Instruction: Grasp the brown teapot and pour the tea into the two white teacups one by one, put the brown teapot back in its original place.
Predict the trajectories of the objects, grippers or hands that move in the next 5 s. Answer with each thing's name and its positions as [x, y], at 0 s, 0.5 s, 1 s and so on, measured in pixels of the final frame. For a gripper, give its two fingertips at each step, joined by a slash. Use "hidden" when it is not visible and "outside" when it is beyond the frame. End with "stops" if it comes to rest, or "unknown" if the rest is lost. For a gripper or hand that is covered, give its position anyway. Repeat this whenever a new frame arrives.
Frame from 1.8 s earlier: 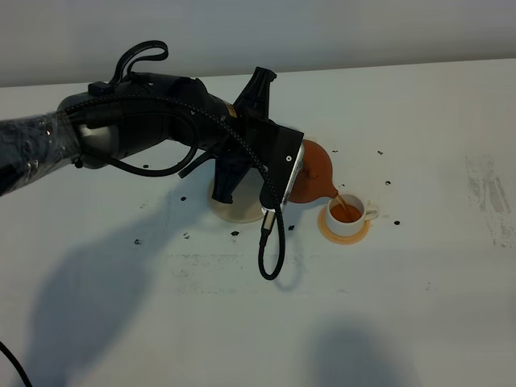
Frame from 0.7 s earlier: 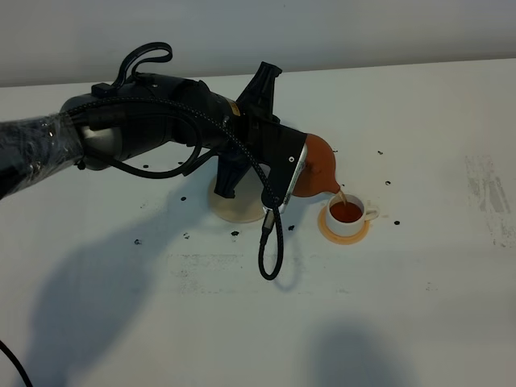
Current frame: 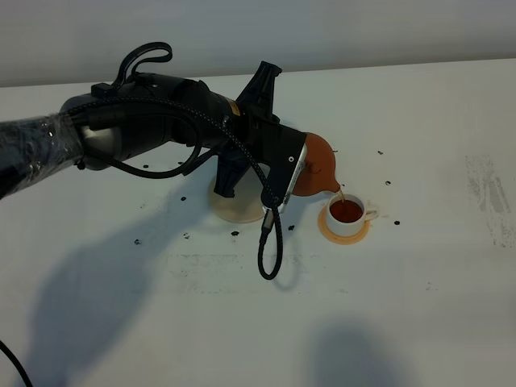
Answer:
brown teapot: [306, 163] [306, 163] [304, 163] [305, 173] [308, 178] [312, 183] [310, 195] [292, 226] stops
black robot gripper: [269, 152]/[276, 141] [269, 152]/[275, 140] [268, 152]/[274, 140] [268, 165]/[273, 153] [270, 173]/[273, 161] [273, 181]/[274, 168] [271, 195]/[270, 182] [256, 228]/[253, 215] [257, 233]/[254, 220] [258, 238]/[254, 225] [258, 239]/[255, 226]

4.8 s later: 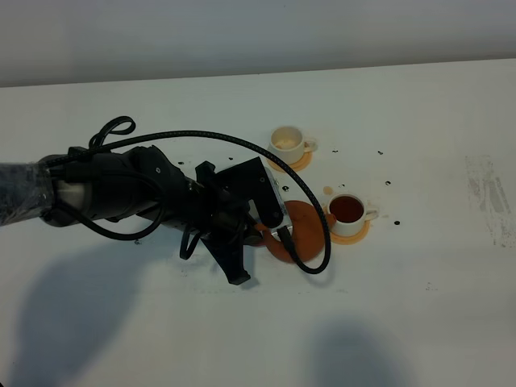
brown teapot: [292, 231] [293, 225] [295, 209] [284, 185] [265, 159] [246, 133] [241, 119] [238, 119] [240, 118] stops
black robot gripper: [258, 240]/[255, 227] [258, 234]/[255, 221] [259, 219]/[256, 206] [249, 195]/[245, 182] [231, 168]/[227, 155] [212, 141]/[209, 129] [208, 126]/[204, 113] [205, 123]/[202, 111] [206, 121]/[204, 109] [207, 119]/[206, 106] [205, 115]/[204, 103]

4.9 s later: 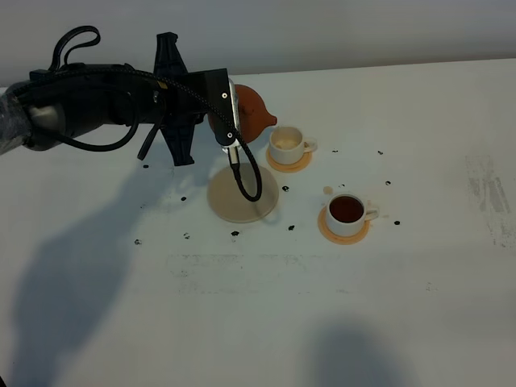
brown teapot: [239, 114] [243, 116] [244, 111] [244, 110] [242, 107] [241, 107] [245, 103] [250, 102] stops
black robot gripper: [204, 115]/[203, 103] [207, 116]/[207, 104] [209, 109]/[210, 97] [208, 107]/[210, 95] [207, 103]/[210, 92] [206, 102]/[210, 90] [211, 99]/[214, 88] [216, 97]/[220, 86] stops

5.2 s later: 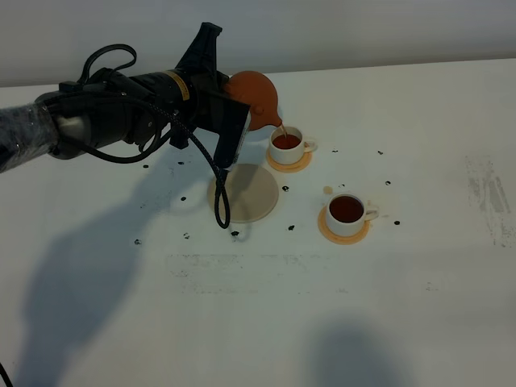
brown teapot: [250, 99] [250, 99] [249, 99] [249, 99] [250, 98] [250, 98] [250, 101] [243, 99] [230, 93] [223, 103] [224, 118]
black robot gripper: [217, 93]/[223, 82] [217, 92]/[223, 82] [217, 91]/[224, 82] [217, 91]/[224, 81] [218, 90]/[225, 80] [218, 90]/[225, 80] [217, 94]/[222, 84] [209, 97]/[210, 86] [200, 101]/[196, 90] [200, 119]/[192, 110] [203, 137]/[194, 130]

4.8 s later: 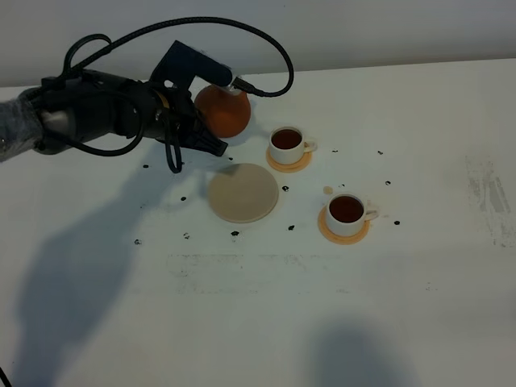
brown teapot: [222, 110] [226, 126] [230, 130] [233, 124] [235, 149] [237, 178] [236, 185] stops
black robot gripper: [201, 129]/[191, 123] [206, 145]/[197, 139] [210, 149]/[200, 142] [212, 142]/[202, 136] [214, 169]/[203, 163] [215, 199]/[205, 192] [214, 206]/[204, 200] [213, 209]/[203, 202] [162, 189]/[153, 178] [111, 170]/[103, 154] [42, 156]/[34, 137]

